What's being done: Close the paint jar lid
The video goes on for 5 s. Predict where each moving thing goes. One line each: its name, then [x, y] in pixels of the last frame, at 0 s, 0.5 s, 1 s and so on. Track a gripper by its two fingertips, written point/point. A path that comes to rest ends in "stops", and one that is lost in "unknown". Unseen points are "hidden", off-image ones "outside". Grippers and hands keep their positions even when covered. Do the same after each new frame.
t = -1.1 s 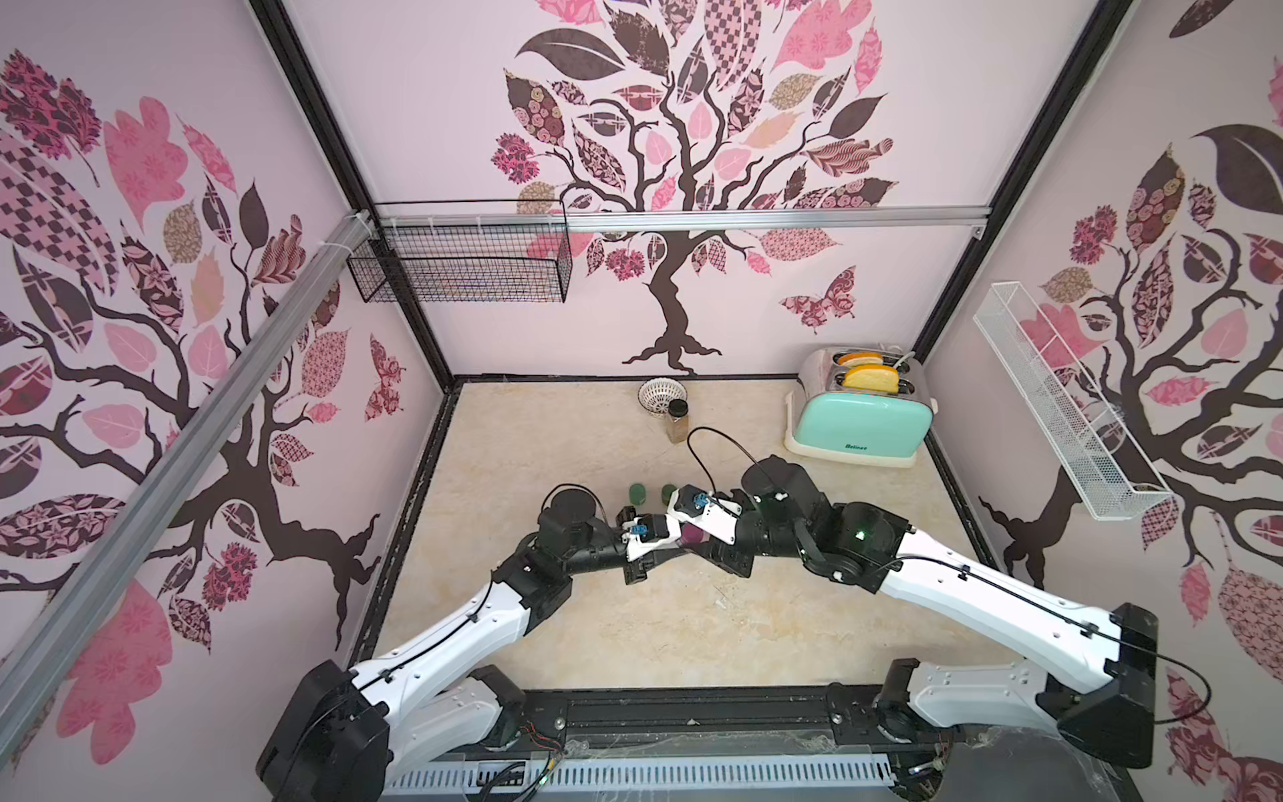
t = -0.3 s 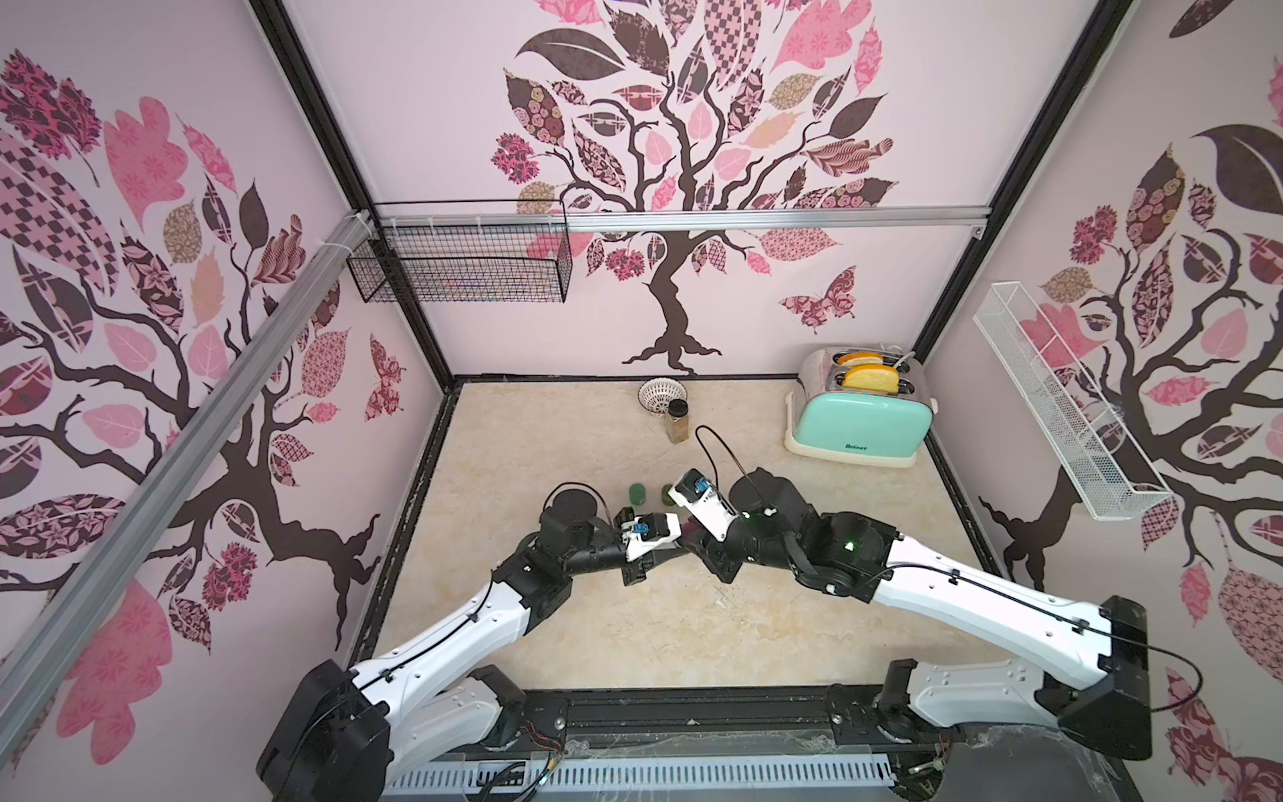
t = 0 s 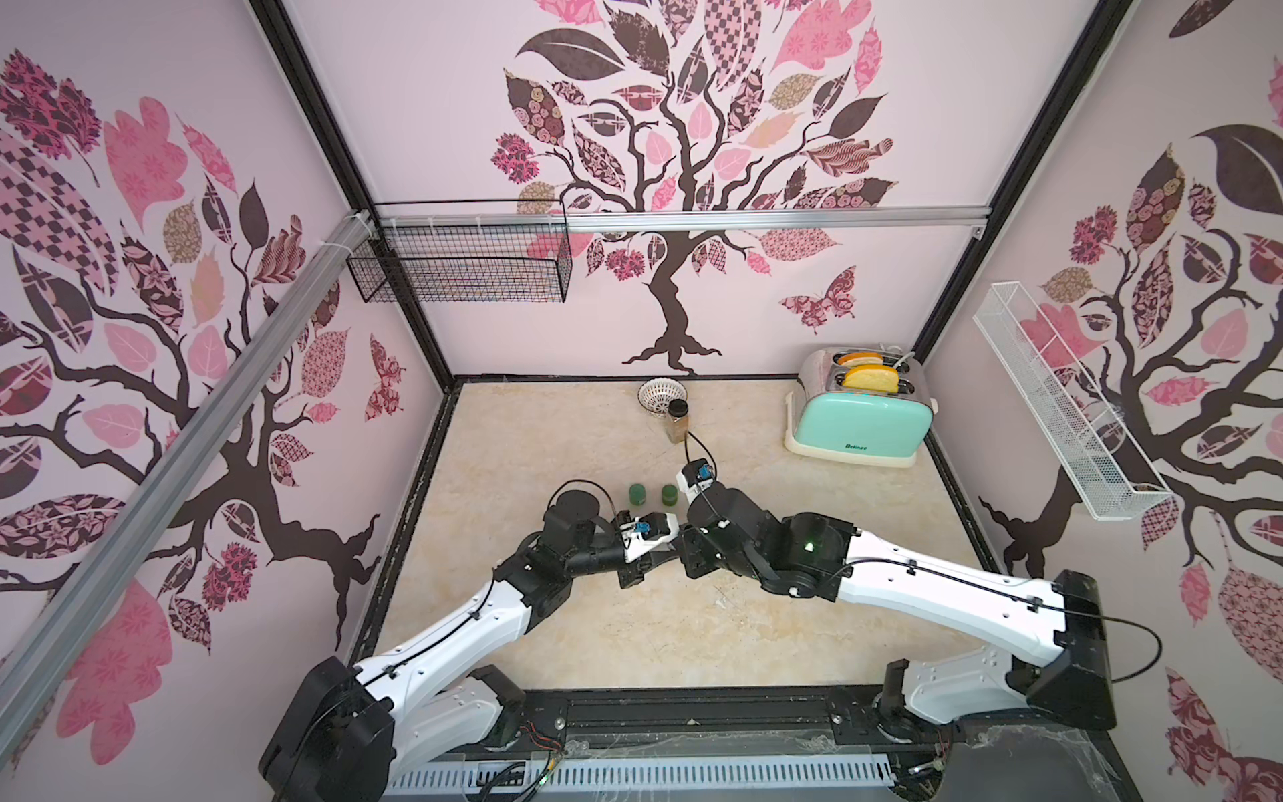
robot's left gripper: [681, 533]/[685, 551] [683, 532]/[687, 550] [691, 533]/[695, 552] [694, 536]/[697, 555] [692, 534]/[696, 552] [692, 534]/[695, 552] [683, 522]/[688, 539] [677, 520]/[683, 538] [678, 516]/[684, 534] [672, 488]/[693, 546] [662, 477]/[688, 532]
robot's right gripper: [670, 538]/[685, 532] [671, 531]/[693, 530] [705, 526]/[732, 494] [697, 562]/[703, 521] [694, 559]/[696, 530] [692, 550]/[694, 531] [679, 530]/[690, 518] [671, 523]/[686, 518] [673, 520]/[687, 514] [706, 481]/[721, 478] [701, 471]/[715, 468]

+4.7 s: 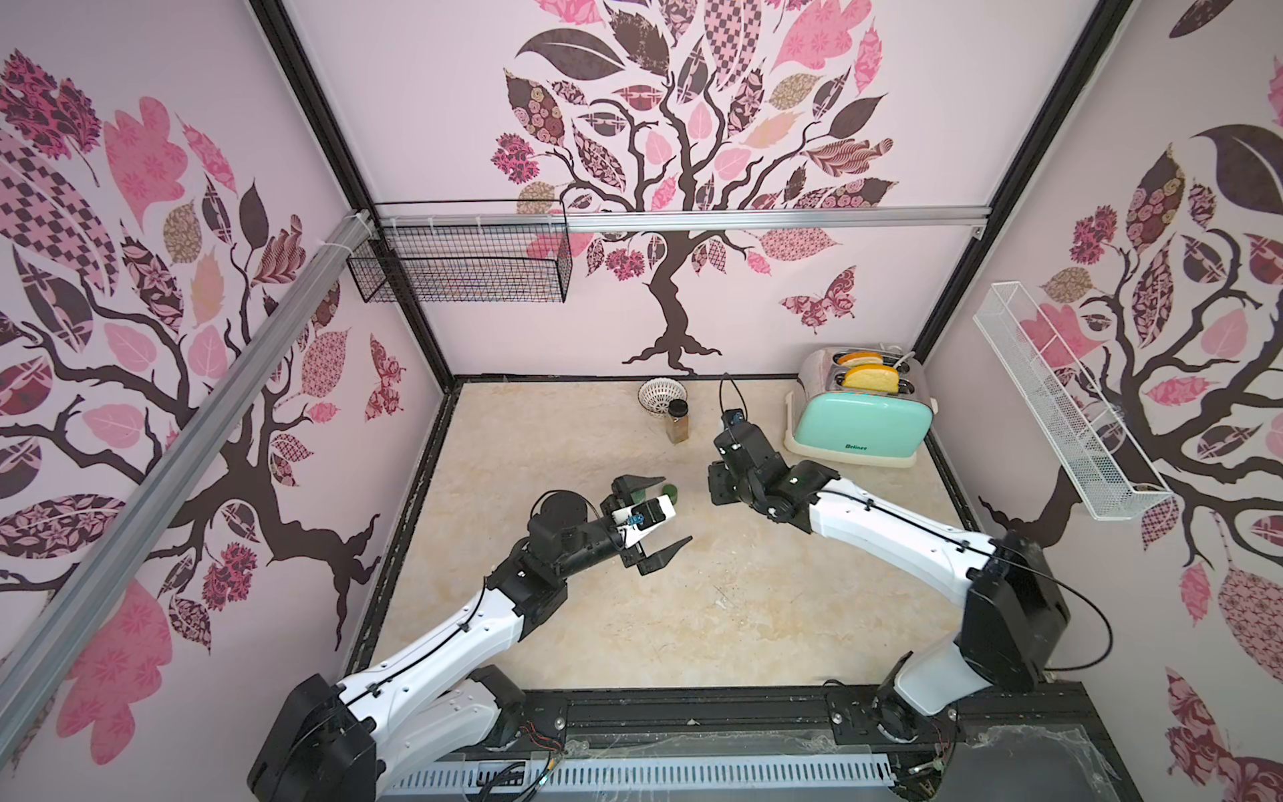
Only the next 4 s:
robot's left gripper: [665, 480]/[690, 536] [661, 476]/[688, 531] [659, 475]/[687, 529] [640, 466]/[675, 513] [525, 455]/[574, 463] [489, 482]/[537, 476] [497, 484]/[545, 480] stops
robot's right gripper: [713, 473]/[728, 471] [697, 478]/[710, 475] [699, 487]/[713, 485] [693, 475]/[731, 467] [826, 451]/[878, 465] [858, 491]/[910, 508] [837, 468]/[887, 479] [822, 472]/[869, 477] [821, 472]/[868, 477]

